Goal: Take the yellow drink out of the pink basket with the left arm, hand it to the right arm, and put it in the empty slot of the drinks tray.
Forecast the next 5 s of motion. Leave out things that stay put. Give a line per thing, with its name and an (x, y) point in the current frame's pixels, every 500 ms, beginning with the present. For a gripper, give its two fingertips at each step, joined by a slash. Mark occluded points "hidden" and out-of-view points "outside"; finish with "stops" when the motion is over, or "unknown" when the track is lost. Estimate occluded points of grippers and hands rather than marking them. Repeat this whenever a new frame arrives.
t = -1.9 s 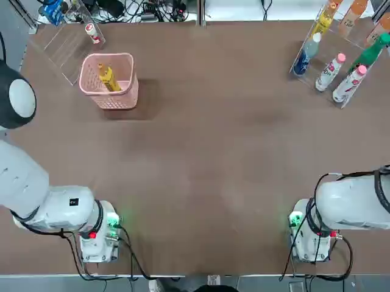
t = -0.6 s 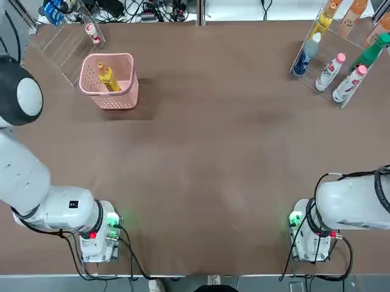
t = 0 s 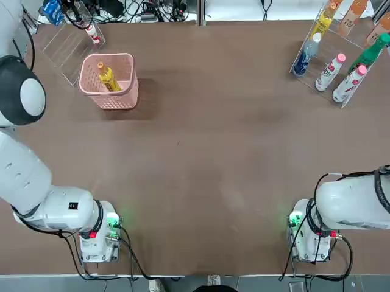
left gripper: (73, 19)/(93, 15) (86, 33)/(105, 30) (92, 47)/(110, 44) (94, 53)/(112, 49) (96, 59)/(113, 55) (97, 65)/(114, 61) (96, 68)/(113, 63) (98, 70)/(112, 67) (98, 71)/(111, 68) stops

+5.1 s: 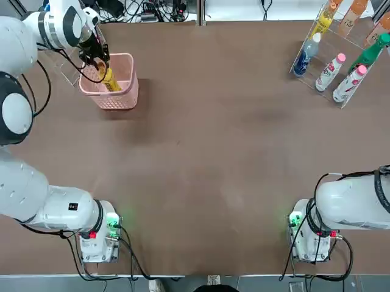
yellow drink bottle: (110, 81) (110, 81) (110, 81) (110, 80) (105, 60) (100, 41) (109, 32) (128, 29) (153, 36) (173, 49) (191, 62)
left gripper: (98, 71)/(108, 68) (99, 69)/(107, 67) (99, 69)/(107, 66) (99, 68)/(107, 66) (92, 45)/(101, 43) (84, 24)/(93, 21) (94, 13)/(103, 10) (114, 10)/(123, 8) (142, 16)/(151, 15) (166, 31)/(175, 30) (186, 46)/(194, 46)

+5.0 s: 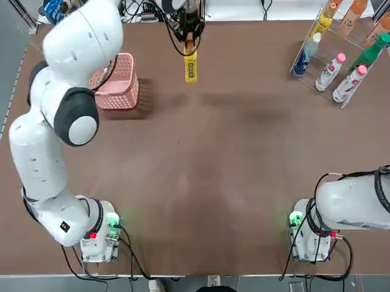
yellow drink bottle: (191, 62) (199, 71) (204, 77) stops
left gripper: (186, 46)/(194, 46) (196, 58)/(204, 58) (201, 64)/(208, 64) (204, 66)/(211, 66) (203, 65)/(212, 65) (201, 65)/(215, 62) (190, 48)/(207, 43) outside outside outside outside
right gripper: outside outside outside outside outside outside outside outside (253, 24)/(274, 18) (218, 41)/(237, 38) (199, 59)/(216, 58)

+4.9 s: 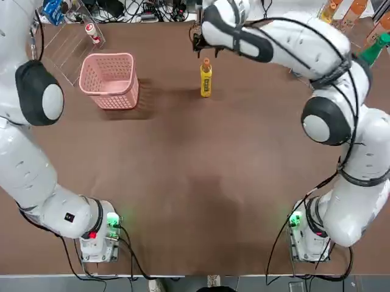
yellow drink bottle: (206, 79) (206, 79) (206, 79) (206, 79) (206, 79) (206, 79) (206, 79) (206, 79) (212, 73) (224, 64) (264, 40)
right gripper: (199, 58)/(216, 57) (199, 62)/(215, 61) (200, 65)/(214, 64) (200, 66)/(213, 65) (201, 67)/(213, 67) (201, 68)/(213, 67) (202, 68)/(212, 67) (204, 68)/(210, 68) (209, 61)/(216, 61) (222, 49)/(230, 49) (264, 22)/(274, 23)

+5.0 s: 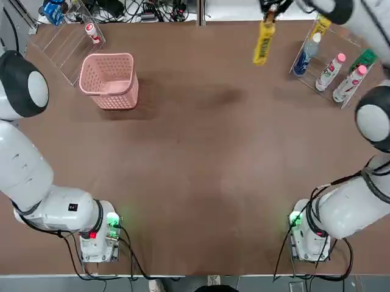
yellow drink bottle: (264, 40) (300, 34) (318, 32) (336, 30) (353, 27) (357, 26) (362, 24) (366, 23) (361, 23) (357, 26) (355, 27)
right gripper: (264, 22)/(274, 23) (303, 12)/(313, 13) (324, 8)/(333, 10) (344, 5)/(353, 8) (364, 2)/(373, 5) outside outside outside (371, 2)/(380, 6) (367, 5)/(376, 9) (365, 7)/(374, 10)

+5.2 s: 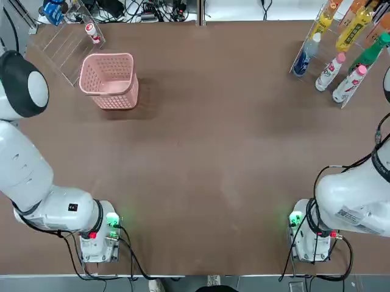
yellow drink bottle: (355, 27) (355, 26) (352, 29) (346, 35) (346, 35) (345, 38) (344, 41) stops
right gripper: (365, 7)/(374, 11) (365, 6)/(374, 10) (361, 9)/(369, 12) (355, 18)/(363, 21) (355, 18)/(363, 22) (353, 22)/(361, 26) (352, 25)/(360, 28) stops

